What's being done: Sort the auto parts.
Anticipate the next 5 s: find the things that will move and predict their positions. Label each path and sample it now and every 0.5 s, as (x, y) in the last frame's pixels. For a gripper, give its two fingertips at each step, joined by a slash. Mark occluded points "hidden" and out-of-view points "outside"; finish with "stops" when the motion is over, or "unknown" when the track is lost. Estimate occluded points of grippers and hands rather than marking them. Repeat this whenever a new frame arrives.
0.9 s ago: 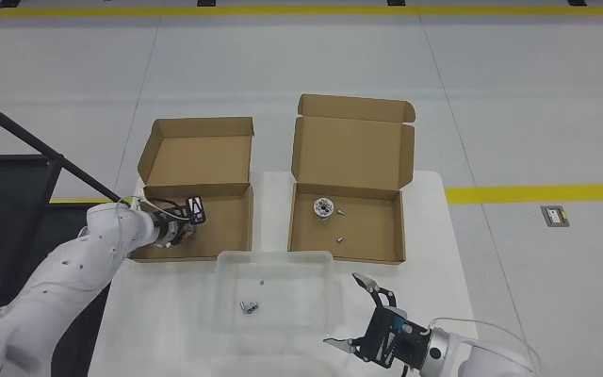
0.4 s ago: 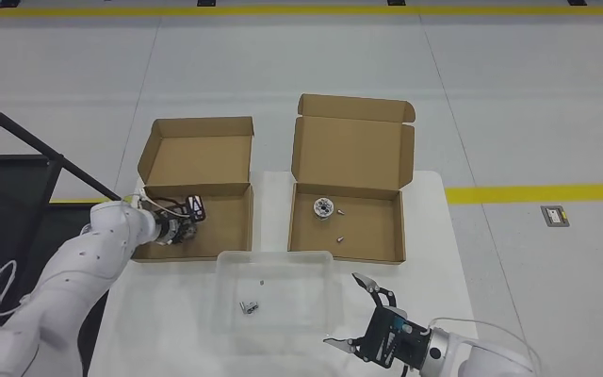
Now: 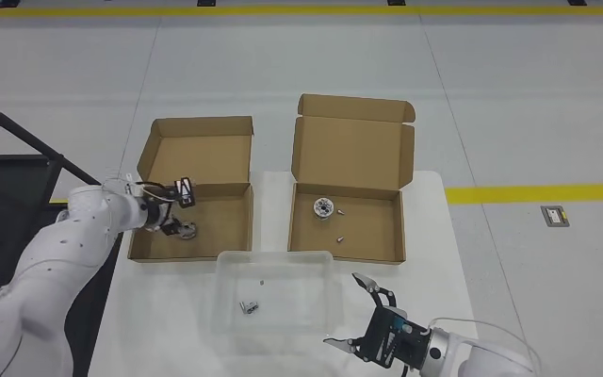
robot's left gripper: (181, 190)/(192, 236) (208, 191)/(204, 248) (233, 225)/(214, 289) (241, 238)/(218, 300) (261, 261)/(244, 324) (251, 267)/(242, 328) (245, 279)/(243, 328) (250, 284)/(251, 322) (253, 289)/(255, 315) (255, 297)/(257, 314) (261, 298)/(261, 301)

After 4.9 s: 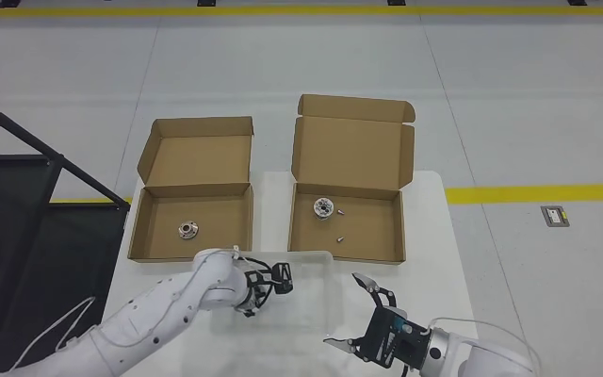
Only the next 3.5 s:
small metal cylindrical fitting: (253, 303) hidden hidden hidden (213, 223) (216, 222) stops
robot's left gripper: (259, 301)/(259, 303) (247, 276)/(247, 279) (203, 236)/(204, 239) (198, 237)/(199, 239) (218, 218)/(219, 220) (221, 221)/(222, 223) (217, 206)/(229, 223) (216, 201)/(229, 223)

